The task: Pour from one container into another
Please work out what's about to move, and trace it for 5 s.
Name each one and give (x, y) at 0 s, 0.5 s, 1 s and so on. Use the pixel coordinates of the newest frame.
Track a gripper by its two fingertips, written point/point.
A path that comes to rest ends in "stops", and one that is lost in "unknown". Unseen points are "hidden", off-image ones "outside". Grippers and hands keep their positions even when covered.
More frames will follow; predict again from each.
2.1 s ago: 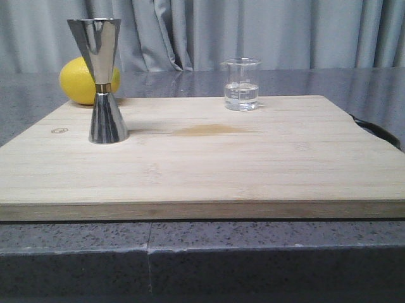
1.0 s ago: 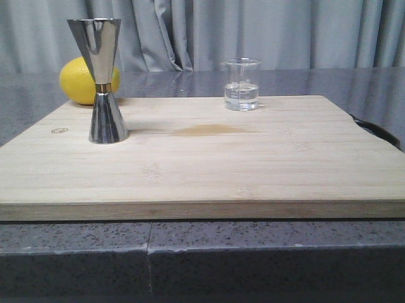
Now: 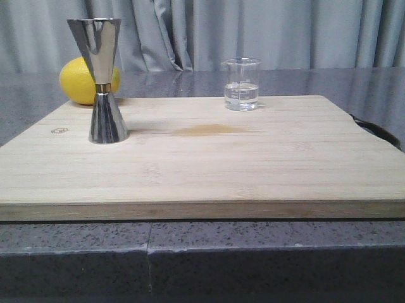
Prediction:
robot's left gripper: outside outside outside outside outside (27, 14)/(67, 0) (70, 60)/(113, 55) (98, 91)/(140, 91) (101, 94)/(142, 94) (95, 93)/(127, 94) (104, 89)/(135, 91)
robot's right gripper: outside outside outside outside outside outside (364, 37)/outside (362, 24)/outside (359, 28)/(403, 32) (359, 23)/(402, 27) (359, 21)/(402, 25)

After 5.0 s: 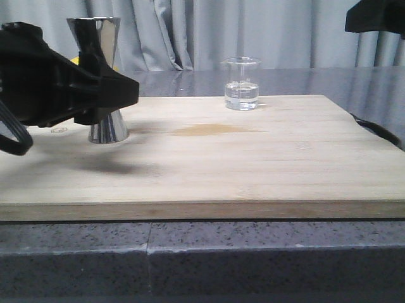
steel double-cone jigger: (101, 80) (107, 70) (116, 55) (128, 40) (141, 30) stops
small clear glass beaker: (242, 84) (242, 84) (242, 84) (242, 84) (242, 84) (242, 84) (242, 84) (242, 84) (243, 64) (245, 44) (247, 24)
robot's left gripper: (104, 89)/(135, 91) (116, 88)/(131, 89) (125, 76)/(135, 76) (147, 38)/(157, 36) (155, 36)/(165, 35) stops
robot's right gripper: (359, 21)/(402, 25) (359, 21)/(402, 25) (321, 48)/(361, 46) (280, 82)/(315, 78) (252, 74)/(283, 70) (232, 81)/(261, 75) (225, 77)/(254, 72) (224, 93)/(252, 87) (227, 90)/(249, 86) (226, 88)/(248, 84) (233, 28)/(256, 21)

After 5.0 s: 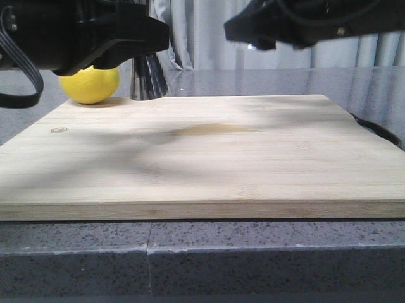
steel double-cone jigger: (142, 32) (150, 49) (156, 56) (155, 58) stops
robot's left gripper: (156, 37)/(166, 35) (167, 57)/(177, 56) (174, 63)/(184, 62) (173, 67)/(182, 66) stops
robot's right gripper: (233, 28)/(256, 21) outside outside outside outside outside outside outside outside outside outside

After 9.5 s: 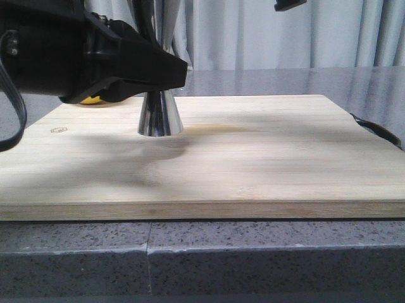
robot's right gripper: outside outside outside outside outside outside outside outside outside (289, 3)/outside (253, 48)/(266, 42)

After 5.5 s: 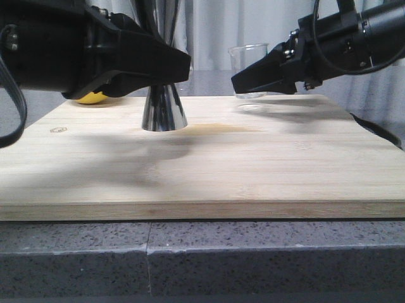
steel double-cone jigger: (159, 61) (159, 61) (159, 61) (159, 61) (159, 61) (159, 61) (159, 61) (134, 55) (111, 53) (120, 70) (126, 76)
small clear glass beaker: (249, 71) (244, 84) (242, 86) stops
robot's left gripper: (178, 67)/(187, 66) (178, 67)/(187, 66) (178, 66)/(187, 66) (178, 66)/(187, 66) (178, 66)/(187, 65) (178, 66)/(187, 65) (178, 66)/(187, 65) (159, 63)/(168, 62) (127, 60)/(135, 60) (141, 87)/(148, 88) (149, 89)/(156, 89)
robot's right gripper: (237, 85)/(246, 77) (234, 96)/(242, 88) (229, 98)/(237, 91) (229, 98)/(237, 91) (229, 98)/(237, 91) (229, 106)/(239, 97) (223, 85)/(239, 77) outside outside outside outside

